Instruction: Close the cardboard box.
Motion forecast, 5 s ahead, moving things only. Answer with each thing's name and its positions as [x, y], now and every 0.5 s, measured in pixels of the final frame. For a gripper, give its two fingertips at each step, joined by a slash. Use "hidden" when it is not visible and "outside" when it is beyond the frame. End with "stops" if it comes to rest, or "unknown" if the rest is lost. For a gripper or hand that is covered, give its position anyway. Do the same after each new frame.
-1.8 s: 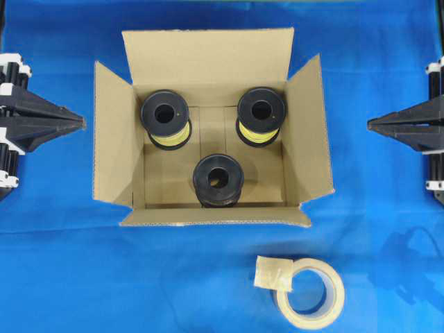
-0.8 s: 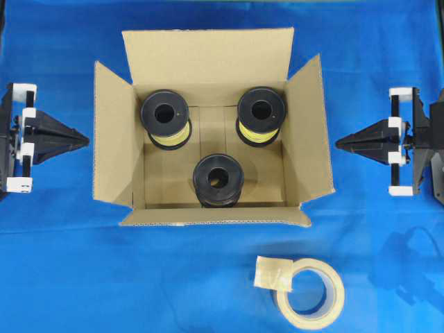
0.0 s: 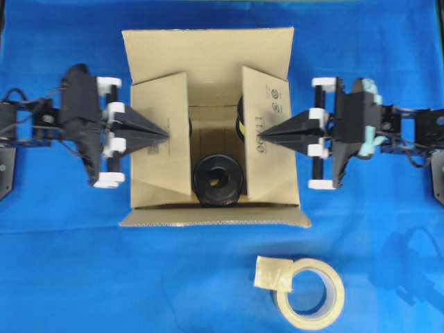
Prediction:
cardboard box: [213, 128] [213, 128] [213, 126] [213, 123] [213, 126] [214, 126] [213, 124] [213, 123] [213, 121] stops
robot's left gripper: [168, 136]/[168, 140] [186, 142]/[186, 146] [223, 123]/[223, 127] [243, 72]/[244, 76] [241, 75]/[242, 79] [244, 81]/[245, 84] [244, 82]/[244, 85] [244, 82]/[244, 86] [243, 82]/[244, 86] stops
robot's right gripper: [263, 139]/[263, 133] [250, 140]/[251, 135] [251, 140]/[251, 134] [251, 140]/[251, 134] [251, 140]/[251, 134] [259, 131]/[259, 125] [294, 204]/[293, 196] [294, 268]/[292, 261] [288, 231]/[286, 224] [281, 166]/[281, 160] [277, 168]/[277, 162]

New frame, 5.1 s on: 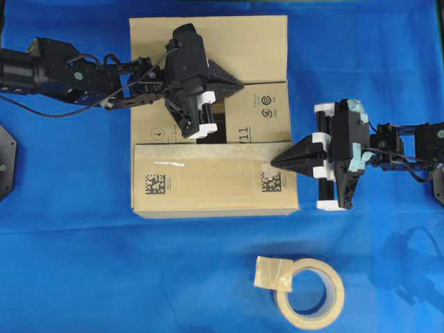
cardboard box: [212, 118] [212, 118] [212, 118] [212, 118] [212, 118] [212, 132] [213, 146] stops
robot's left gripper: [244, 85]/[245, 89] [243, 62]/[244, 66] outside outside/[217, 2] [210, 4]/[212, 8] [213, 39]/[214, 43] [203, 109]/[204, 113] [191, 132]/[192, 136] [192, 132]/[193, 136] [192, 134]/[193, 138] [153, 136]/[153, 140]
robot's right gripper: [277, 167]/[277, 162] [276, 167]/[276, 162] [275, 167]/[275, 161] [275, 166]/[275, 161] [275, 166]/[275, 160] [274, 165]/[274, 159] [274, 164]/[275, 159] [273, 155]/[273, 149] [272, 140]/[273, 134] stops

